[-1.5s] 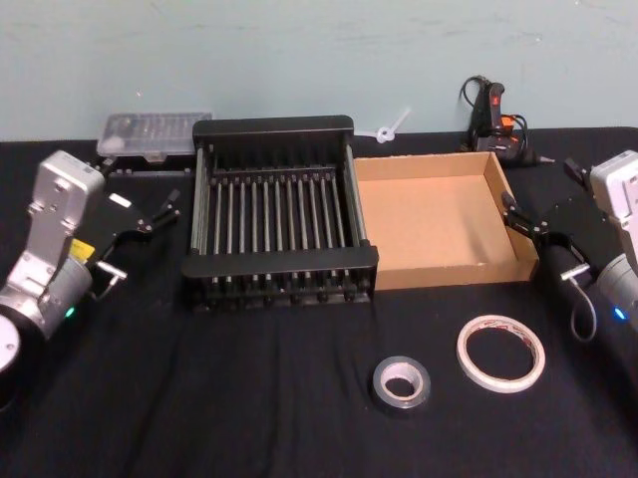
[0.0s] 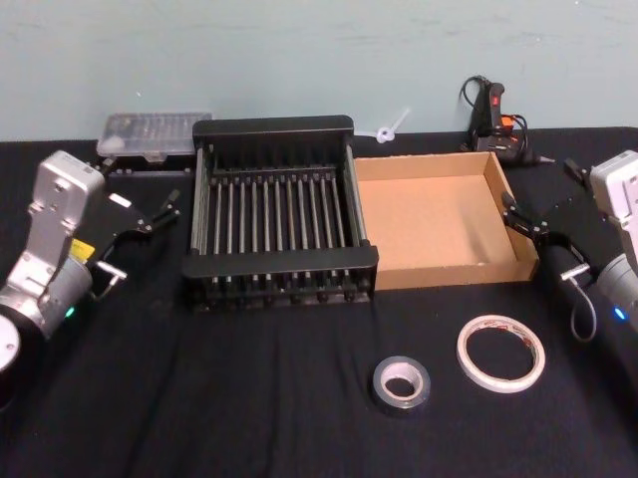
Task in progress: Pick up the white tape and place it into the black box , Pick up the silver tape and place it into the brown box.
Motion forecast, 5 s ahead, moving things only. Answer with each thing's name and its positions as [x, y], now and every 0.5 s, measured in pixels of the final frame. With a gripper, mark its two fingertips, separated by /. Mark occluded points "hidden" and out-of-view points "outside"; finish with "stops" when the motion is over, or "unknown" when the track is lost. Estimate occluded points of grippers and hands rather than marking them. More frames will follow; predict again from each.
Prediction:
robot's right gripper: [506, 192]/[564, 164] [512, 189]/[571, 162] [524, 203]/[581, 175] [521, 254]/[574, 225] [515, 307]/[563, 276] [503, 335]/[549, 304] [501, 342]/[547, 311] [501, 342]/[547, 312] [501, 344]/[546, 313] [501, 343]/[546, 313] [510, 336]/[536, 319]

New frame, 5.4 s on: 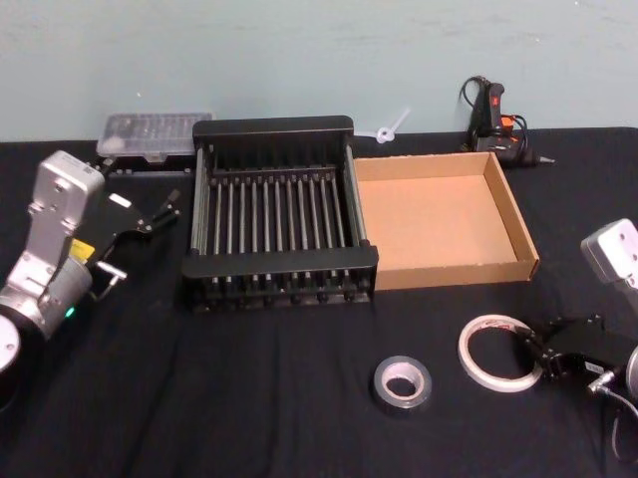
white tape roll: [501, 354] [502, 349] [503, 344] [495, 297] [472, 239] [421, 206] [366, 191] [334, 186] [330, 201] [300, 223] [293, 227]
robot's right gripper: [521, 331]/[530, 325] [524, 330]/[529, 327] [524, 322]/[529, 319] [518, 273]/[524, 270] [496, 211]/[502, 208] [446, 174]/[452, 170] [382, 163]/[387, 159] [346, 156]/[351, 152] [349, 157]/[354, 152] [338, 164]/[362, 144] [328, 173]/[372, 136]

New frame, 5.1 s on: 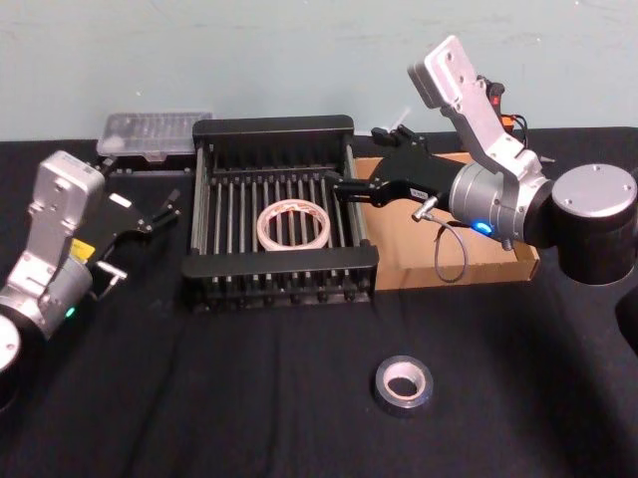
robot's right gripper: [328, 174]/[373, 136] [360, 171]/[406, 135] [416, 220]/[462, 183] [431, 302]/[473, 260] [423, 351]/[460, 306] [413, 369]/[448, 324] [406, 374]/[441, 329] [404, 376]/[438, 332] [402, 378]/[436, 333] [402, 377]/[435, 333] [408, 367]/[428, 341]

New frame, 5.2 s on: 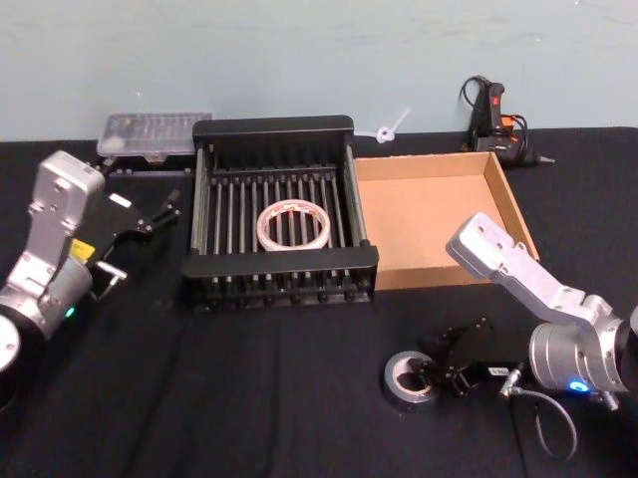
silver tape roll: [412, 381] [415, 377] [416, 374] [429, 309] [446, 245] [451, 219] [448, 225] [446, 232] stops
robot's right gripper: [412, 363]/[426, 345] [419, 358]/[424, 350] [420, 353]/[426, 345] [432, 290]/[439, 284] [456, 220]/[464, 215] [460, 201]/[467, 196] [457, 200]/[464, 196] [451, 203]/[468, 192] [440, 209]/[478, 186] [437, 212]/[482, 184] [449, 177]/[501, 153]

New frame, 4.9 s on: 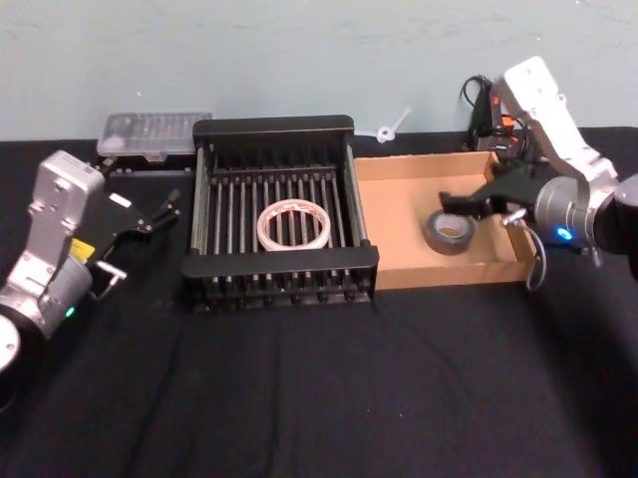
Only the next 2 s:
robot's right gripper: [444, 193]/[492, 168] [466, 152]/[524, 128] [474, 192]/[531, 167] [479, 193]/[536, 169] [478, 194]/[535, 169]

